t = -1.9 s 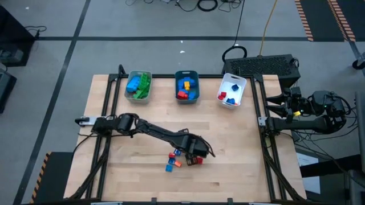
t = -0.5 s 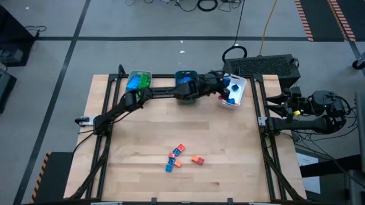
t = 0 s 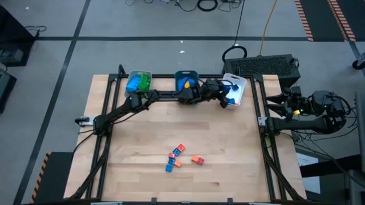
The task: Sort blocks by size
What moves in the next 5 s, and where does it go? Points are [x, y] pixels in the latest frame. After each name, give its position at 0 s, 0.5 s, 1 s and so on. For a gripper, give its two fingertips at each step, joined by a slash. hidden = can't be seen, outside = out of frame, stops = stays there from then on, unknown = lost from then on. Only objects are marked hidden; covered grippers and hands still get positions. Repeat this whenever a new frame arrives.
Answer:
small blue block: [227, 89] [236, 99] stops
small orange block: [195, 159] [195, 159] hidden hidden hidden [206, 144] [224, 98] hidden hidden [221, 98] [221, 98]
robot's left gripper: [227, 88]/[229, 91] [226, 98]/[230, 106] [203, 145]/[202, 154] [199, 154]/[197, 163] [196, 156]/[195, 163] [201, 145]/[200, 149] [227, 89]/[229, 92] [227, 88]/[229, 91] [230, 96]/[233, 102] [210, 141]/[209, 149] [209, 153]/[208, 161]

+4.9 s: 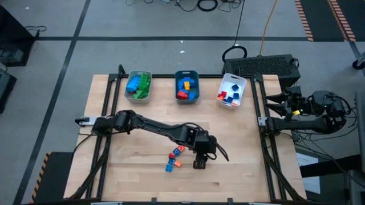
small red block: hidden hidden [202, 163] [202, 163] [202, 163] [209, 139] [219, 109] [225, 93] stops
robot's left gripper: [209, 151]/[208, 159] [207, 157]/[206, 165] [204, 160]/[202, 168] [205, 156]/[203, 167] [204, 158]/[202, 167] [210, 150]/[210, 155] [227, 95]/[229, 100] [226, 90]/[229, 93] [224, 88]/[229, 96] [208, 125]/[210, 136] [184, 139]/[189, 149]

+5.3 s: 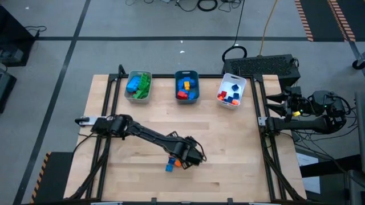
small red-orange block: hidden hidden hidden hidden hidden hidden [228, 89] hidden hidden [231, 102] [231, 102]
robot's left gripper: [179, 144]/[185, 153] [177, 141]/[184, 148] [179, 142]/[185, 149] [180, 145]/[185, 151] [189, 139]/[192, 142] [214, 90]/[218, 92] [228, 88]/[232, 91] [225, 90]/[231, 97] [212, 110]/[213, 119] [182, 143]/[184, 152] [170, 145]/[177, 153]

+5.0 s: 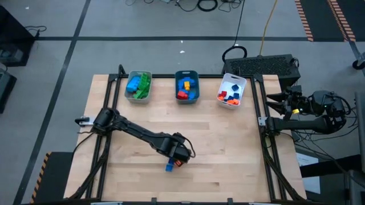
robot's left gripper: [170, 145]/[177, 153] [172, 145]/[181, 153] [173, 147]/[181, 155] [174, 151]/[178, 154] [199, 129]/[202, 132] [221, 87]/[224, 89] [230, 89]/[233, 92] [228, 93]/[234, 101] [196, 120]/[196, 130] [179, 150]/[178, 159] [172, 152]/[171, 160]

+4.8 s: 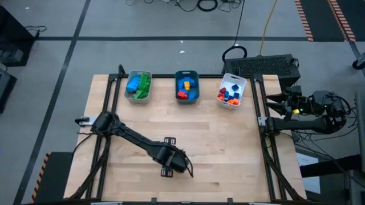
small red block: hidden hidden hidden hidden hidden [217, 103] [225, 88] [224, 89] stops
robot's left gripper: [173, 153]/[172, 161] [172, 150]/[171, 158] [179, 147]/[178, 154] [178, 149]/[178, 155] [184, 144]/[184, 147] [217, 90]/[219, 93] [227, 86]/[229, 89] [225, 87]/[229, 93] [210, 131]/[209, 140] [196, 154]/[193, 163] [186, 164]/[182, 171]

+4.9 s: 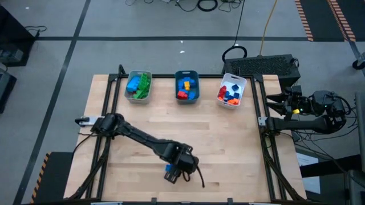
robot's left gripper: [185, 164]/[181, 171] [185, 165]/[181, 173] [184, 163]/[180, 170] [189, 158]/[187, 161] [227, 102]/[228, 106] [229, 90]/[231, 93] [225, 87]/[230, 93] [209, 120]/[209, 130] [186, 160]/[184, 170] [178, 159]/[176, 169] [177, 161]/[175, 167]

